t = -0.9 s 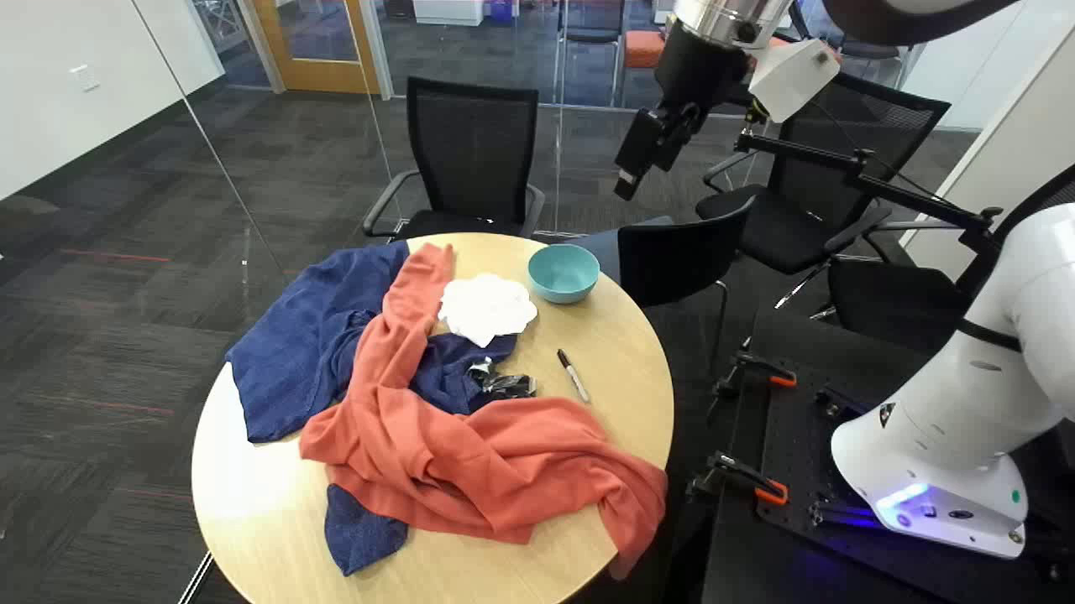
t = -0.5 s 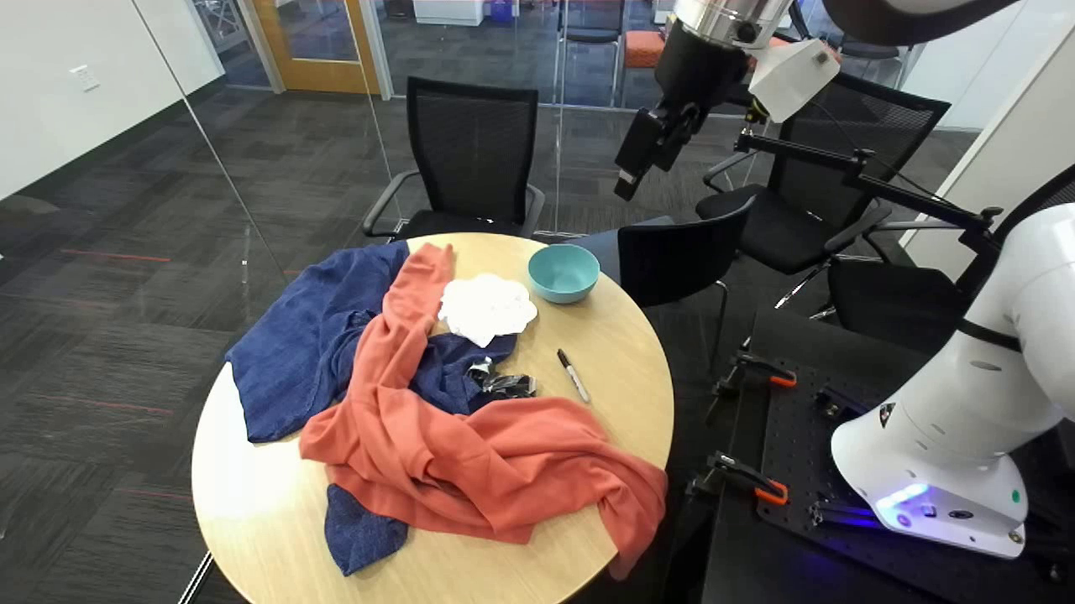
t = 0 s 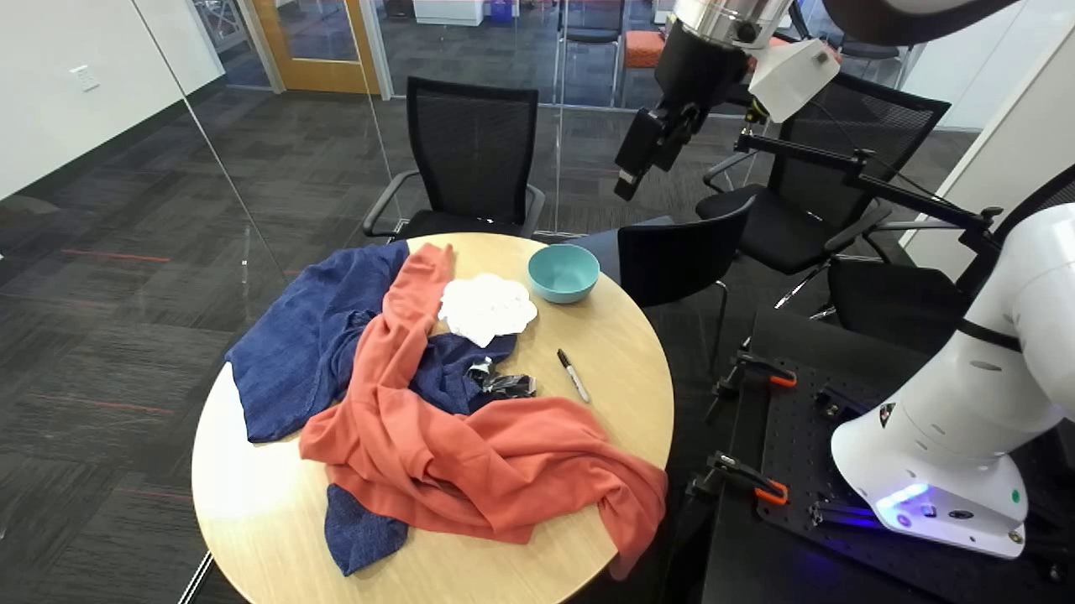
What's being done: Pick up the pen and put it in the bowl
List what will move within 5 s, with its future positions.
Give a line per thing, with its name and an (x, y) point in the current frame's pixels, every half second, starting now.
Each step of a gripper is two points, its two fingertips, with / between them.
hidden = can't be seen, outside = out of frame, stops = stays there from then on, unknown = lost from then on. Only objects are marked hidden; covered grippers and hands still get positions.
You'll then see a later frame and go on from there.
gripper: (657, 166)/(622, 193) (656, 169)/(621, 195) (630, 204)/(591, 227) (619, 268)/(574, 285) (613, 303)/(568, 320) (614, 305)/(569, 322) (610, 325)/(567, 339) (600, 342)/(559, 356) (594, 351)/(555, 366) stops

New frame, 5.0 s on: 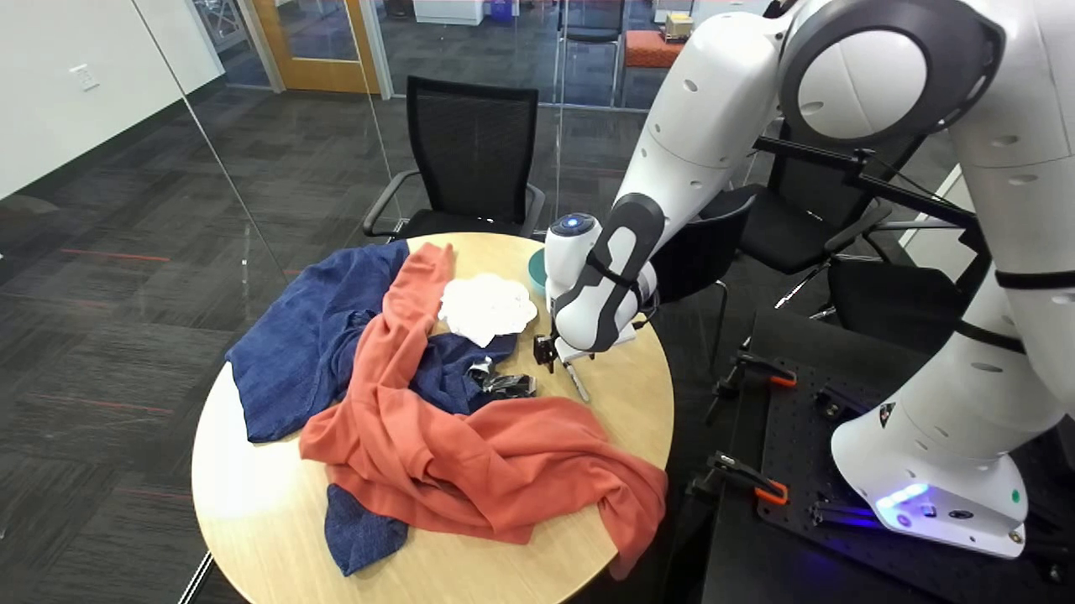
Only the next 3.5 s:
black and grey marker pen: (574, 376) (574, 376) (565, 348) (566, 302) (563, 266) (561, 258) (562, 266) (563, 274)
gripper: (590, 355)/(552, 368) (576, 360)/(559, 366) (565, 350)/(559, 352) (567, 289)/(561, 290) (570, 249)/(563, 249) (567, 246)/(561, 246) (571, 251)/(559, 250) (579, 249)/(546, 244)

